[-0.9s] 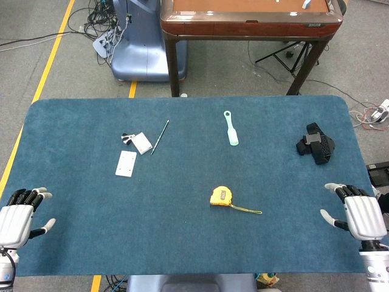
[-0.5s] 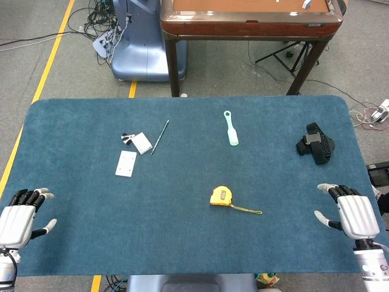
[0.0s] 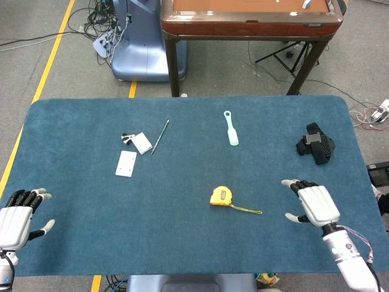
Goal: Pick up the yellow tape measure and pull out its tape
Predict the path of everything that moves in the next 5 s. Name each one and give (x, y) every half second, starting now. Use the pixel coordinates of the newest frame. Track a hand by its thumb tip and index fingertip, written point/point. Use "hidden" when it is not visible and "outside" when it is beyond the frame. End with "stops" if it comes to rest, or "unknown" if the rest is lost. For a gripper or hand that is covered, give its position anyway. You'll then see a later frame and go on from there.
yellow tape measure: (221, 196) (221, 196) (221, 196) (221, 196) (221, 196) (220, 196) (214, 192) (204, 187) (187, 188) (175, 188) (171, 187)
left robot hand: (54, 221)/(51, 196) (52, 222)/(49, 198) (51, 222)/(48, 198) (49, 223)/(46, 199) (48, 224)/(44, 199) (50, 222)/(47, 198) (76, 210)/(74, 184) (118, 195)/(115, 167) (134, 196)/(130, 162) (147, 196)/(140, 160) (154, 195)/(146, 159)
right robot hand: (286, 215)/(282, 182) (250, 210)/(239, 179) (235, 209)/(223, 179) (226, 208)/(214, 180) (224, 207)/(213, 182) (221, 206)/(212, 184) (215, 202)/(207, 179) (204, 197)/(197, 173) (187, 199)/(181, 175) (175, 199)/(170, 175) (171, 197)/(166, 174)

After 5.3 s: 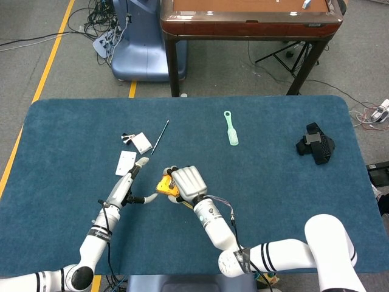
yellow tape measure: (169, 186) (167, 187) (167, 188) (169, 189) (170, 189) (171, 190) (173, 189) (175, 188) (181, 188) (193, 188) (212, 190)
left robot hand: (157, 194)/(148, 159) (160, 194)/(151, 160) (159, 194)/(150, 159) (156, 192)/(146, 158) (151, 190)/(141, 157) (147, 187)/(141, 162) (145, 184)/(144, 174) (143, 182)/(143, 180) (137, 181)/(137, 178) (128, 177)/(128, 175) (117, 174)/(117, 171)
right robot hand: (168, 196)/(164, 173) (166, 197)/(162, 174) (166, 198)/(162, 175) (168, 198)/(164, 175) (170, 199)/(165, 176) (171, 199)/(166, 176) (172, 199)/(168, 176) (174, 198)/(170, 175) (180, 197)/(175, 175) (193, 197)/(188, 175) (211, 200)/(206, 177)

